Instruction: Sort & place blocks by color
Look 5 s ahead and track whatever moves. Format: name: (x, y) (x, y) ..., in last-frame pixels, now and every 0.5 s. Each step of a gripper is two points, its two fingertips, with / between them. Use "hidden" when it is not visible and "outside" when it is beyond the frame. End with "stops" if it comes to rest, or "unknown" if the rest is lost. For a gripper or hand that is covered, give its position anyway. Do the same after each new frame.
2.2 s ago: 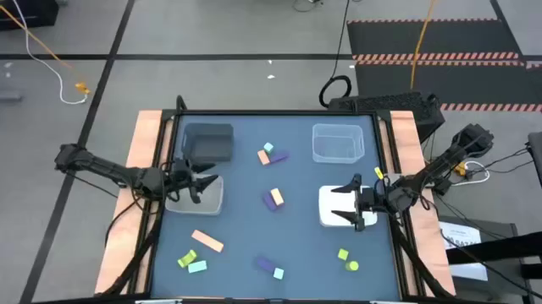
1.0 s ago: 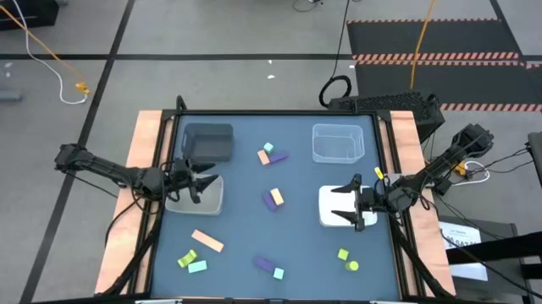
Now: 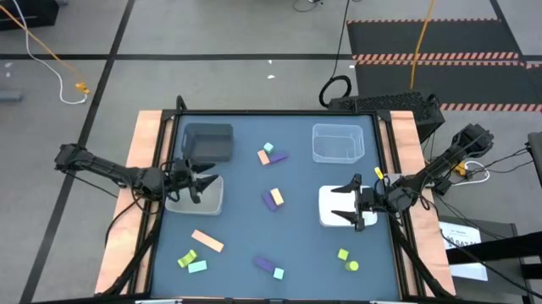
robot's right gripper: (332, 211)/(331, 191) (332, 211)/(331, 191) (333, 208)/(332, 189) (343, 196)/(338, 181) (341, 183)/(341, 169) (325, 166)/(333, 147) (300, 152)/(311, 135) (284, 166)/(288, 149) (275, 166)/(278, 151) (274, 162)/(277, 148) (276, 161)/(279, 149)

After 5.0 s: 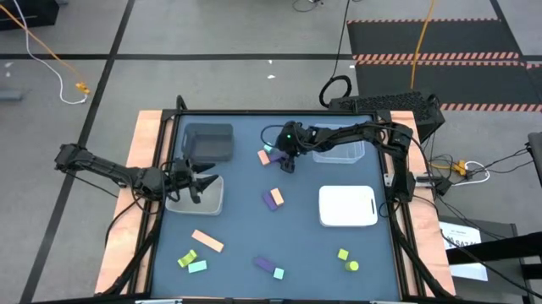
purple rectangular block: (277, 157) (277, 154) (278, 146) (289, 141) (304, 142) (320, 142) (329, 144) (333, 147) stops
robot's left gripper: (216, 165)/(218, 176) (216, 165)/(218, 176) (216, 165)/(218, 176) (216, 165)/(218, 176) (216, 165)/(218, 176) (216, 165)/(218, 176) (216, 165)/(218, 176) (215, 164)/(218, 175) (212, 158)/(213, 168) (212, 158)/(213, 166) (234, 191)/(233, 203)
robot's right gripper: (276, 161)/(279, 149) (277, 159)/(278, 155) (281, 153)/(282, 150) (279, 131)/(281, 126) (301, 144)/(302, 139) (314, 145)/(317, 142) (331, 148)/(335, 145) (332, 150)/(337, 145) (331, 151)/(339, 144) (322, 146)/(331, 138) (322, 146)/(331, 137)

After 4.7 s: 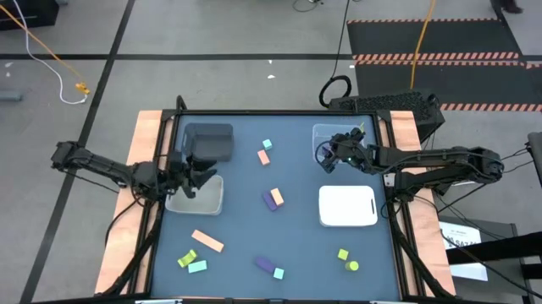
robot's left gripper: (219, 163)/(219, 172) (236, 218)/(233, 231) (222, 248)/(221, 261) (217, 241)/(214, 255) (218, 238)/(214, 251) (236, 245)/(236, 246) (228, 240)/(228, 247) (225, 239)/(223, 252) (224, 236)/(222, 249) (222, 234)/(221, 245) (248, 241)/(249, 244)

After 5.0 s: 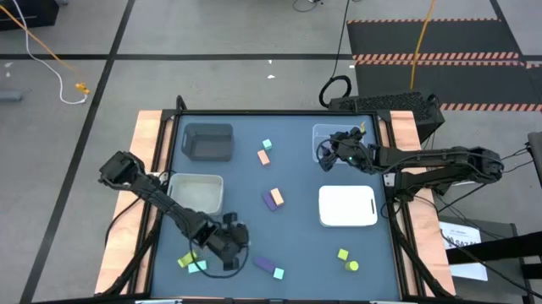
long orange block: hidden (275, 209) (284, 179) hidden hidden hidden hidden (210, 146) stops
robot's left gripper: (248, 241)/(249, 244) (285, 200)/(285, 204) (291, 172)/(293, 176) (248, 137)/(250, 140) (200, 120)/(203, 120) (199, 122)/(206, 122) (213, 118)/(223, 121) (228, 143)/(235, 150) (229, 148)/(236, 155) stops
robot's right gripper: (320, 144)/(329, 136) (320, 144)/(329, 136) (320, 144)/(329, 135) (318, 142)/(328, 134) (314, 137)/(323, 129) (303, 144)/(311, 135) (288, 147)/(293, 135) (269, 140)/(275, 131) (261, 143)/(270, 136) stops

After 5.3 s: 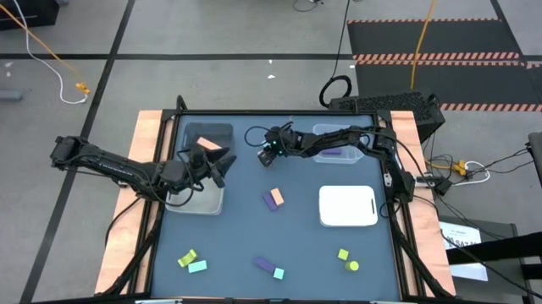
mint green cube: (267, 144) (265, 139) (270, 133) (290, 170) hidden hidden (336, 216) (336, 216) hidden hidden hidden
robot's left gripper: (229, 148)/(236, 156) (230, 150)/(236, 158) (230, 155)/(237, 163) (232, 158)/(238, 167) (234, 172)/(239, 180) (234, 178)/(238, 187) (235, 207)/(235, 218) (224, 243)/(226, 255) (187, 252)/(197, 261) (186, 247)/(196, 256) (193, 245)/(198, 250)
robot's right gripper: (263, 148)/(268, 143) (262, 142)/(266, 138) (268, 140)/(271, 134) (290, 176)/(291, 170) (325, 205)/(327, 201) (346, 214)/(353, 208) (344, 222)/(352, 210) (333, 227)/(338, 213) (315, 204)/(324, 196) stops

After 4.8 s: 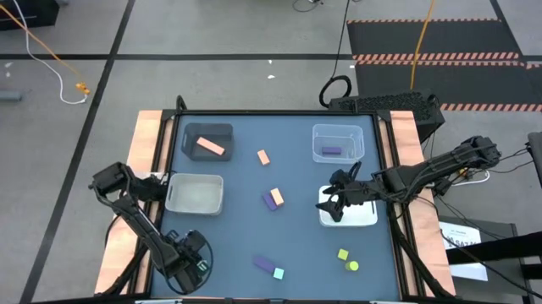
lime green arch block: hidden hidden hidden (247, 216) (239, 207) hidden hidden hidden hidden hidden hidden
robot's left gripper: (189, 249)/(194, 254) (210, 241)/(215, 246) (237, 227)/(240, 234) (256, 209)/(259, 217) (235, 199)/(240, 204) (200, 191)/(206, 194) (191, 186)/(206, 191) (196, 188)/(210, 195) (199, 190)/(212, 198) stops
robot's right gripper: (316, 205)/(322, 193) (316, 205)/(322, 193) (316, 205)/(322, 193) (309, 206)/(313, 191) (306, 205)/(308, 190) (303, 192)/(308, 177) (294, 187)/(302, 173) (279, 191)/(287, 178) (269, 197)/(279, 186) (270, 197)/(280, 186) (276, 192)/(279, 188)

